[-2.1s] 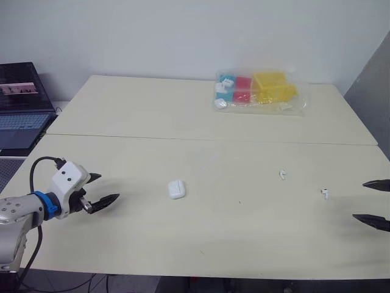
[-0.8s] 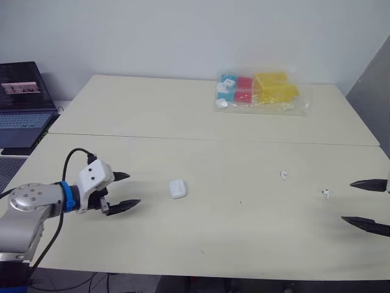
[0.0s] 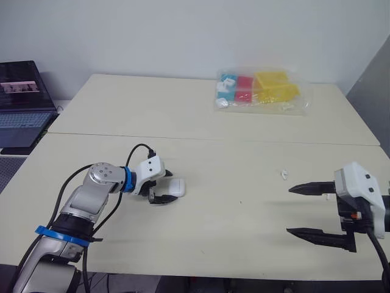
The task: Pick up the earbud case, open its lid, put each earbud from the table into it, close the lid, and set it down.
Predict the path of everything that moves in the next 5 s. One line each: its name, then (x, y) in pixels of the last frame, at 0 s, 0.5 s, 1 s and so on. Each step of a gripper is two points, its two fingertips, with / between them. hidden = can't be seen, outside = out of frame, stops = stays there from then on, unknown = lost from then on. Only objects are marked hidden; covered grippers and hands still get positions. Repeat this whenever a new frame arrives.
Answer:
white earbud case: (177, 189) (177, 189) (177, 189) (183, 190) (231, 174) (231, 172) (232, 170) (233, 170) (234, 172) (243, 181) (261, 189)
left gripper: (173, 175)/(178, 198) (177, 176)/(180, 201) (182, 176)/(183, 200) (185, 180)/(188, 200) (236, 162)/(236, 187) (236, 160)/(234, 186) (237, 157)/(234, 184) (238, 157)/(235, 185) (239, 159)/(238, 186) (218, 160)/(218, 190) (232, 172)/(234, 203)
right gripper: (288, 190)/(286, 230) (272, 187)/(272, 226) (272, 186)/(270, 225) (274, 181)/(271, 219) (258, 174)/(243, 191) (244, 173)/(227, 179) (237, 174)/(222, 177) (236, 174)/(223, 176) (236, 175)/(225, 175) (243, 181)/(235, 185) (264, 183)/(260, 197)

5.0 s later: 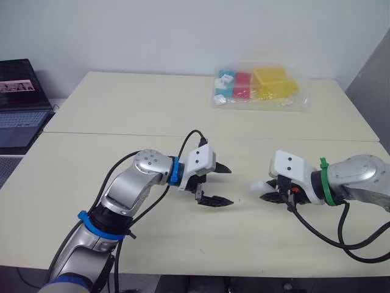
white earbud case: (261, 189) (256, 184) (254, 185) (253, 186) (247, 184) (239, 181) (234, 175) (239, 173) (240, 176) (239, 175) (237, 170)
left gripper: (232, 172)/(234, 203) (247, 169)/(251, 200) (247, 173)/(252, 197) (247, 179)/(251, 192) (242, 178)/(245, 189) (235, 176)/(238, 186) (229, 172)/(234, 181) (234, 171)/(238, 180) (236, 174)/(239, 184) (234, 173)/(237, 183) (232, 169)/(235, 179)
right gripper: (264, 183)/(260, 197) (258, 176)/(254, 190) (255, 177)/(251, 192) (255, 178)/(250, 193) (265, 172)/(262, 190) (277, 164)/(277, 187) (263, 151)/(260, 179) (249, 147)/(245, 183) (247, 147)/(244, 182) (249, 143)/(245, 178) (264, 134)/(256, 169)

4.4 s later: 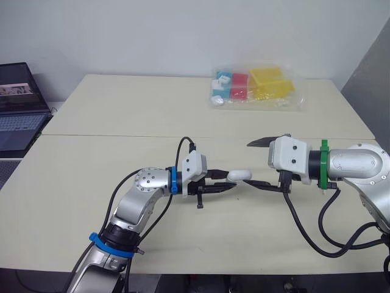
white earbud case: (239, 176) (237, 171) (235, 165) (230, 164) (232, 168) (231, 170) (231, 172) (230, 173) (227, 175) (222, 177) (222, 181)
white earbud: (324, 188) (324, 188) (324, 188) (324, 188) (320, 186) hidden hidden hidden (290, 206) (296, 206) (300, 211)
left gripper: (235, 174)/(237, 184) (232, 170)/(236, 180) (230, 166)/(234, 175) (225, 164)/(230, 173) (227, 170)/(232, 179) (227, 172)/(231, 181) (226, 174)/(230, 183) (225, 175)/(229, 184) (222, 177)/(226, 185) (218, 178)/(221, 187) (218, 181)/(221, 190)
right gripper: (246, 145)/(243, 180) (261, 136)/(254, 171) (276, 127)/(266, 161) (333, 163)/(309, 185) (335, 178)/(308, 187) (330, 179)/(311, 185) (325, 180)/(314, 183) (318, 178)/(312, 181) (295, 192)/(293, 198) (288, 203)/(289, 211) (291, 202)/(295, 218)

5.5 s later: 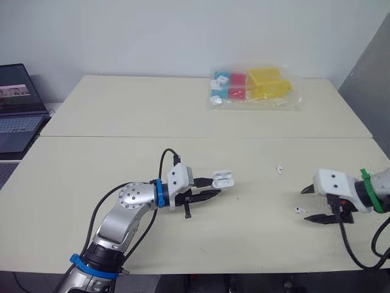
white earbud case: (222, 181) (227, 179) (226, 179) (227, 178) (230, 171) (232, 164) (233, 159) stops
white earbud: (300, 211) (300, 211) (300, 211) (300, 199) (298, 177) (268, 132) (248, 135) (241, 144) (239, 149) (237, 151) (236, 152)
left gripper: (218, 181)/(221, 190) (222, 181)/(225, 190) (222, 181)/(225, 189) (223, 179)/(227, 188) (225, 173)/(229, 181) (227, 166)/(232, 174) (228, 161)/(233, 169) (228, 159)/(233, 167) stops
right gripper: (300, 193)/(303, 219) (297, 195)/(296, 220) (297, 199)/(296, 217) (296, 192)/(296, 203) (292, 173)/(291, 180) (266, 126)/(260, 134) (248, 128)/(241, 135) (242, 138)/(235, 144) (239, 142)/(233, 148) (238, 144)/(232, 150) (238, 145)/(231, 152)

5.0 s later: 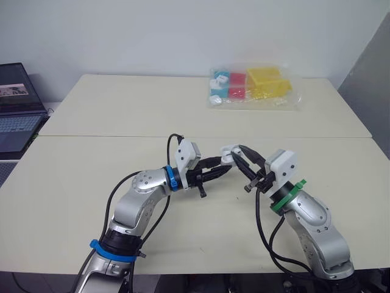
white earbud case: (232, 156) (230, 156) (231, 158) (231, 160) (230, 160) (229, 161) (228, 162) (227, 164) (225, 167) stops
white earbud: (236, 152) (236, 154) (237, 158) (238, 160) (236, 161) (235, 162) (234, 163) (232, 164) (230, 167) stops
white earbud: hidden (279, 169) (279, 169) hidden hidden hidden hidden (295, 207) (303, 209) (307, 212) (307, 212)
left gripper: (227, 159)/(232, 166) (225, 158)/(231, 166) (226, 160)/(232, 168) (227, 162)/(232, 170) (226, 163)/(231, 171) (225, 163)/(230, 172) (223, 165)/(228, 173) (222, 166)/(226, 175) (220, 169)/(224, 177) stops
right gripper: (238, 145)/(231, 152) (268, 141)/(250, 157) (297, 149)/(275, 161) (301, 156)/(282, 163) (292, 160)/(279, 164) (283, 163)/(276, 166) (284, 183)/(282, 188) (288, 204)/(289, 212) (295, 206)/(298, 214) (298, 206)/(303, 221) (300, 204)/(303, 219)

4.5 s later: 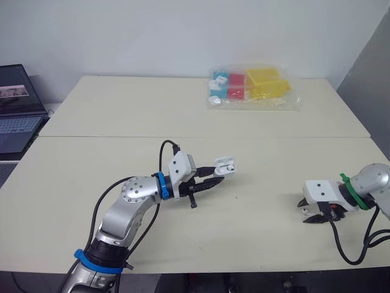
white earbud case: (225, 167) (227, 167) (228, 168) (230, 169) (230, 168) (231, 166) (232, 162) (234, 159) stops
white earbud: (230, 167) (232, 168) (234, 169) (235, 170) (236, 169) (237, 166) (238, 161) hidden hidden hidden hidden
white earbud: (307, 212) (307, 212) (307, 212) (307, 212) (306, 210) (294, 192) (264, 153) (238, 143) (229, 150) stops
left gripper: (220, 169)/(224, 178) (222, 170)/(226, 178) (223, 171)/(228, 179) (225, 172)/(230, 179) (225, 171)/(230, 179) (226, 168)/(231, 176) (228, 163)/(233, 171) (230, 160)/(235, 168) stops
right gripper: (297, 206)/(303, 222) (300, 204)/(303, 220) (302, 201)/(303, 218) (304, 199)/(303, 215) (304, 202)/(303, 214) (291, 188)/(290, 196) (261, 148)/(258, 156) (237, 138)/(231, 145) (229, 145)/(224, 152) (229, 149)/(223, 156) (229, 148)/(221, 157)

